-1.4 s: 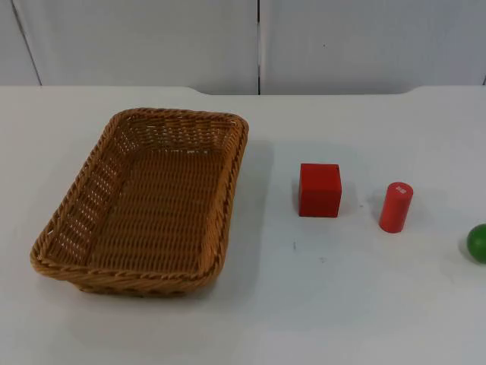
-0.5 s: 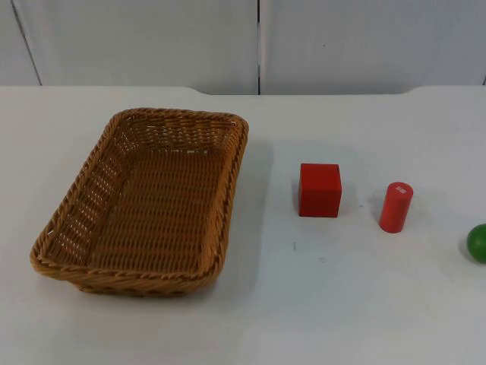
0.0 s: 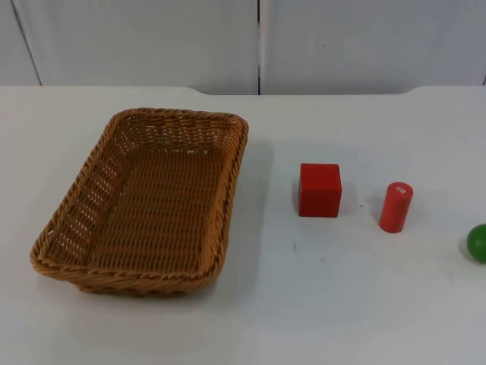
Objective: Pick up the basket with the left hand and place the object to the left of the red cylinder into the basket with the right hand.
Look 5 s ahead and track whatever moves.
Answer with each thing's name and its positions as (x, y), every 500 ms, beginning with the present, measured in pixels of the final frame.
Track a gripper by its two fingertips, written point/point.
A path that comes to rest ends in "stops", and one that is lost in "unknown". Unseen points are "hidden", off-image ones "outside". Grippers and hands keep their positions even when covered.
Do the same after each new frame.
left gripper: outside outside outside outside outside outside (36, 43)/(0, 49) (54, 83)/(0, 87) (79, 133)/(1, 135) (106, 166)/(22, 166) (138, 196)/(56, 194)

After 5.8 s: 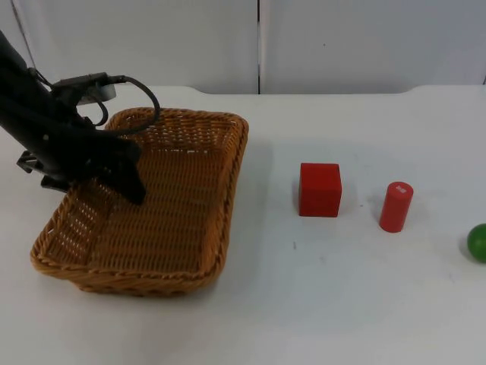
brown wicker basket: (146, 202) (159, 204) (156, 174) (153, 144) (145, 122) (111, 126) (96, 125) (98, 121) (99, 115) (99, 111) (100, 110)
left gripper: (140, 201)/(82, 197) (126, 202)/(109, 200) (117, 171)/(99, 170) (109, 140)/(90, 140) (94, 116)/(74, 117) (52, 113)/(32, 115) (35, 109)/(15, 112) (38, 106)/(18, 109) (41, 102)/(21, 105) stops

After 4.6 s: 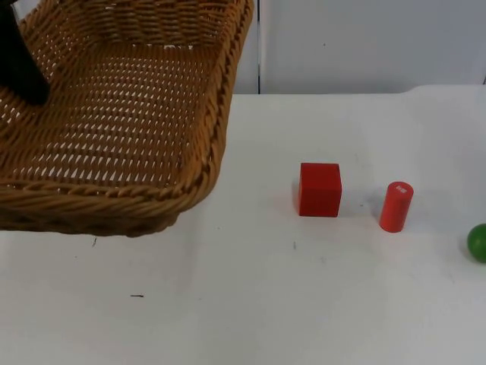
red cube: (320, 190) (320, 190) (320, 190) (320, 190) (320, 190) (320, 190) (320, 190) (324, 181) (336, 158) (347, 135) (386, 101)
right gripper: outside outside outside (333, 154)/(344, 121) (310, 191)/(320, 157) (301, 209)/(311, 175) (302, 216)/(312, 182) (306, 210)/(316, 177) (316, 185)/(326, 153) (325, 160)/(336, 129) (354, 125)/(364, 94)

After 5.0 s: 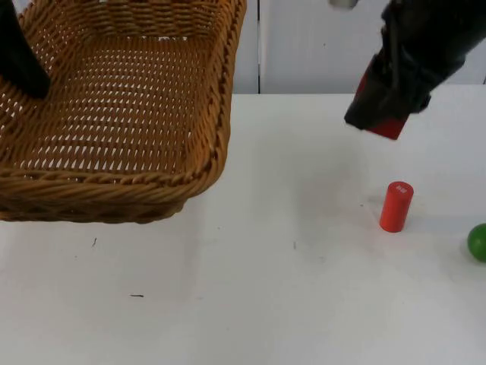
brown wicker basket: (100, 102) (100, 102) (99, 103) (99, 106) (99, 106) (99, 106) (99, 106) (98, 109) (98, 111) stops
red cube: (386, 101) (414, 2) (438, 0) (437, 0) (374, 0) hidden (169, 28) (160, 39) (151, 49) (144, 58) (144, 59)
right gripper: (354, 125)/(364, 94) (379, 11)/(386, 0) outside outside outside outside (126, 40)/(157, 18) (121, 28)/(158, 12) (116, 15)/(159, 5) (119, 11)/(167, 0) outside

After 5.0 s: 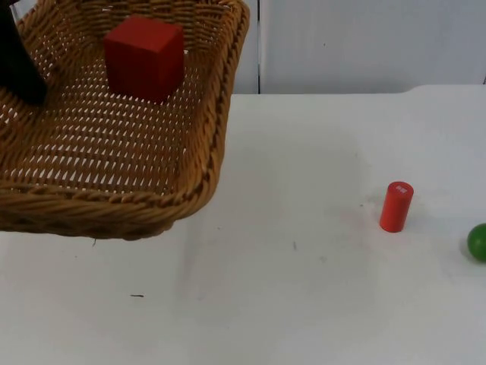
brown wicker basket: (97, 115) (96, 116) (96, 118) (106, 129) (119, 142) (127, 156) (135, 171) (142, 183) (147, 193) (150, 198) (150, 198)
red cube: (144, 59) (144, 59) (145, 61) (152, 76) (161, 95) (167, 115) (174, 135) (179, 149) (183, 160) (185, 164) (186, 165)
left gripper: (40, 100)/(19, 103) (40, 100)/(19, 103) (39, 101)/(18, 104) (51, 114)/(31, 117) (65, 131)/(46, 133) (80, 146)/(62, 148) (94, 162)/(77, 163) (104, 176)/(87, 177) (112, 191)/(95, 190) (108, 178)/(81, 183) (98, 149)/(53, 163)

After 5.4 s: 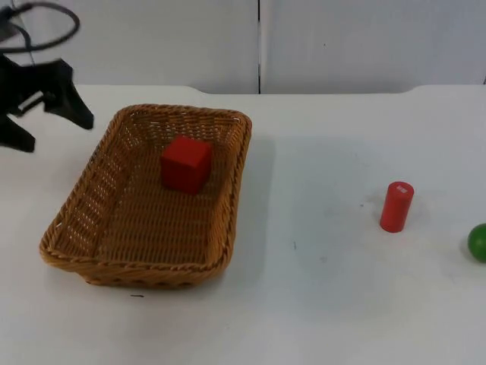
left gripper: (90, 125)/(31, 148) (80, 131)/(19, 157) (76, 148)/(12, 178) (32, 112)/(1, 143) outside outside outside outside outside outside outside

